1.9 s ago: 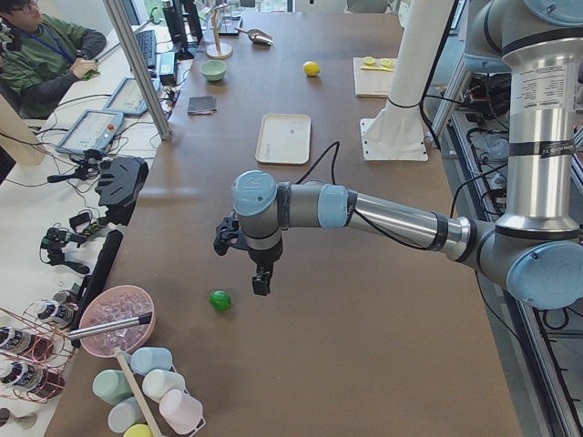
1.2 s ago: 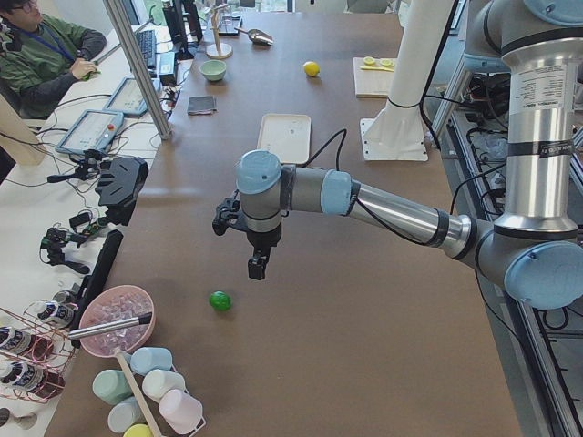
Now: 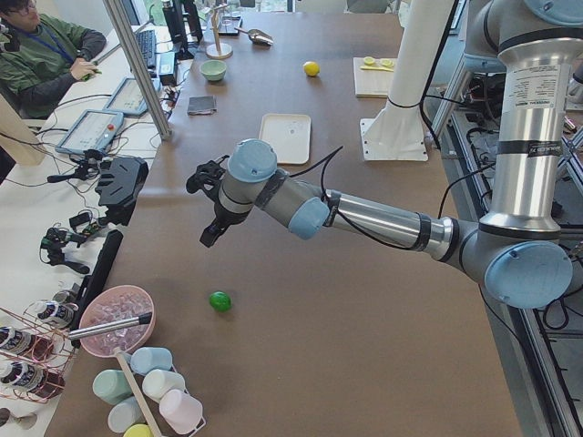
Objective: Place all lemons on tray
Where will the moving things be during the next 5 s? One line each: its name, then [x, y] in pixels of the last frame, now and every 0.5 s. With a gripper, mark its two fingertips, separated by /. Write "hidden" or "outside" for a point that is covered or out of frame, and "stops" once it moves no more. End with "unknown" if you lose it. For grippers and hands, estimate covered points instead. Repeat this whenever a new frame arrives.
green lime: [220, 300] [220, 300] [220, 300] [220, 300] [220, 301] [221, 301] [220, 298] [214, 281] [222, 242] [240, 195] [255, 175]
left gripper: [204, 245]/[208, 239] [197, 263]/[201, 257] [191, 281]/[194, 275] [190, 295]/[194, 288] [195, 303]/[199, 295] [200, 308]/[204, 300] [203, 306]/[207, 298] [199, 285]/[202, 277] [208, 245]/[211, 238] [228, 200]/[231, 194] [247, 181]/[250, 175]

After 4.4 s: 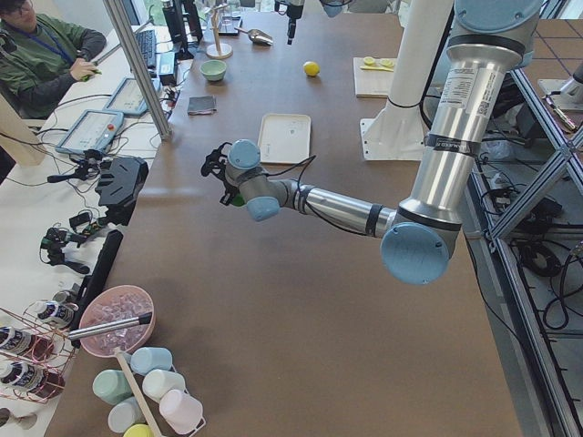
green lime: [237, 198] [252, 179] [267, 160] [278, 146] hidden hidden hidden hidden hidden hidden hidden
yellow lemon: [312, 68] [312, 68] [312, 68] [312, 68] [312, 68] [312, 68] [312, 68] [309, 72] [304, 80] [298, 88] [294, 93]
left gripper: [224, 204]/[228, 198] [243, 185]/[246, 179] [263, 165]/[264, 160] [276, 152]/[277, 147] [270, 156]/[272, 150] [264, 159]/[267, 154] stops
right gripper: [289, 45]/[290, 42] [290, 46]/[291, 43] [291, 47]/[292, 45] [293, 50]/[294, 47] [297, 55]/[298, 52] [302, 60]/[303, 56] [307, 68]/[308, 64] [308, 77]/[310, 72] [304, 86]/[305, 81] [300, 96]/[301, 90] [294, 104]/[295, 98]

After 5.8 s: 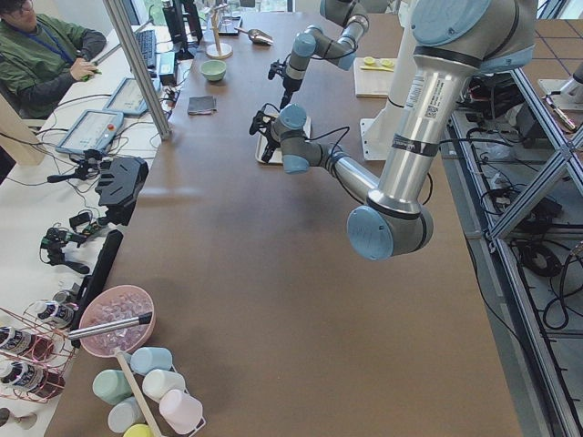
left gripper: [264, 161]/[267, 156] [263, 164]/[266, 159] [263, 166]/[265, 162] [245, 176]/[245, 172] [215, 202]/[211, 197] [200, 274]/[194, 269] [223, 320]/[218, 316] [253, 333]/[253, 328] [266, 338]/[268, 333] stops
right gripper: [281, 111]/[283, 106] [281, 85]/[283, 81] [281, 58]/[283, 55] [290, 33]/[292, 31] [305, 12]/[308, 11] stops

